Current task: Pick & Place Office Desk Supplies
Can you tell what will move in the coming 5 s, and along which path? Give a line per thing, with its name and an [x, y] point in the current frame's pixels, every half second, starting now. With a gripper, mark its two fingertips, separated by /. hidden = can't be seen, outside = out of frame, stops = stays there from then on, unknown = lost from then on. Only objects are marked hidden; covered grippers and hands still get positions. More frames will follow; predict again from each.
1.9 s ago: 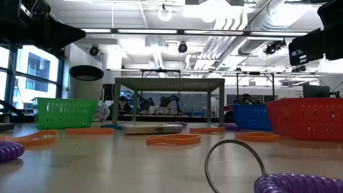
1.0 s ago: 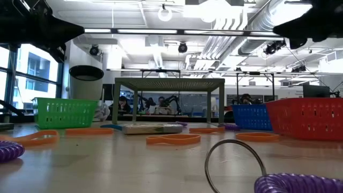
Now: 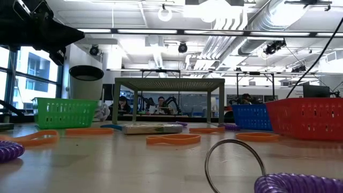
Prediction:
blue rubber band: hidden hidden hidden hidden hidden hidden hidden hidden hidden [315, 55] [316, 44]
robot's left gripper: [83, 35]/[83, 35] [82, 35]/[82, 35] [82, 39]/[82, 39] [82, 41]/[82, 41] [81, 40]/[81, 40] [81, 41]/[81, 41] [80, 42]/[80, 42] stops
robot's right gripper: outside outside outside outside outside outside outside outside outside [306, 58]/[306, 58] [299, 38]/[299, 38]

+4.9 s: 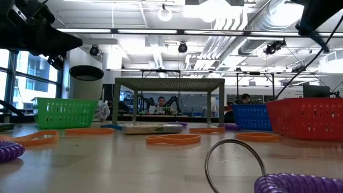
blue rubber band: [315, 38] [323, 66] [322, 80] hidden hidden hidden hidden hidden hidden hidden hidden
robot's right gripper: [300, 36]/[300, 36] [310, 68]/[310, 68] [309, 72]/[309, 72] [309, 94]/[308, 94] [315, 89]/[305, 90] [326, 77]/[323, 73] [297, 76]/[300, 75] [302, 97]/[305, 95] [294, 101]/[305, 99] [289, 112]/[301, 111] [290, 122]/[302, 121]

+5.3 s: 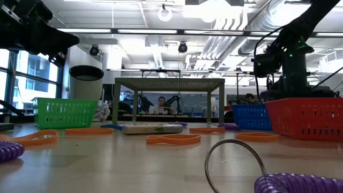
orange rubber band: hidden hidden hidden hidden hidden [280, 79] [263, 99] [262, 105] hidden hidden hidden
robot's right gripper: [292, 125]/[305, 124] [296, 129]/[308, 128] [305, 129]/[307, 129] [309, 119]/[310, 119] [303, 90]/[304, 90] [265, 73]/[266, 73] [255, 101]/[255, 101] [254, 104]/[257, 104] [252, 100]/[257, 99] [245, 56]/[250, 58] [242, 32]/[246, 36]

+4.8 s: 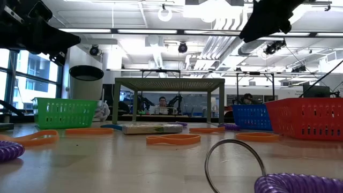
robot's left gripper: [78, 41]/[78, 41] [78, 45]/[78, 45] [77, 49]/[74, 46] [82, 60]/[67, 42] [84, 34]/[63, 4] [108, 59]/[91, 35] [117, 78]/[104, 78] [124, 87]/[117, 93] [134, 72]/[133, 73] [127, 77]/[117, 76] [134, 85]/[121, 80]
robot's right gripper: [241, 37]/[245, 41] [239, 31]/[243, 35] stops

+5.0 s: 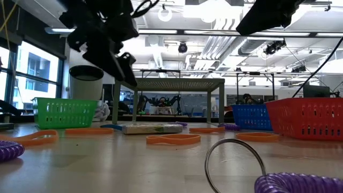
blue rubber band: [112, 127] [112, 127] [112, 127] [112, 127] [112, 127] [112, 127] [112, 127] [116, 119] [142, 72] [151, 51] [159, 44]
robot's left gripper: [134, 85]/[121, 80] [130, 108]/[116, 106] [132, 107]/[119, 108] [129, 110]/[115, 114] [125, 123]/[111, 130] [116, 127]/[107, 131] [108, 131]/[107, 131] [114, 123]/[114, 124] [140, 69]/[140, 69] [153, 44]/[153, 44] [158, 37]/[158, 37]
robot's right gripper: [238, 31]/[241, 34] [237, 34]/[240, 36] [237, 34]/[240, 36] [237, 34]/[240, 36] [237, 34]/[240, 36] [237, 34]/[240, 36] [237, 34]/[240, 36] [237, 34]/[240, 36] [231, 35]/[234, 39] [197, 27]/[200, 30] [175, 27]/[179, 35]

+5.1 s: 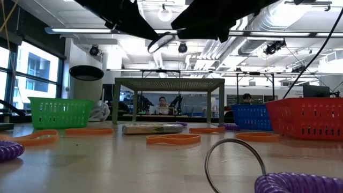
blue rubber band: [161, 42] [160, 42] [163, 45] [168, 52] [172, 59] [213, 54] [278, 41] [327, 38] hidden hidden hidden
robot's left gripper: [158, 37]/[158, 37] [158, 37]/[158, 37] [158, 37]/[158, 37] [158, 37]/[158, 37] [157, 34]/[157, 35] [156, 32]/[157, 33] [156, 35]/[158, 33] [154, 42]/[157, 41] [154, 41]/[156, 42] [145, 49]/[147, 50] [144, 49]/[146, 51]
robot's right gripper: [174, 26]/[180, 36] [166, 28]/[174, 44] [161, 37]/[166, 47] [164, 46]/[164, 46] [166, 51]/[166, 51] [195, 39]/[195, 39] [269, 20]/[269, 20] [334, 27]/[334, 27] outside [331, 43]/[331, 43] [337, 81]/[337, 81]

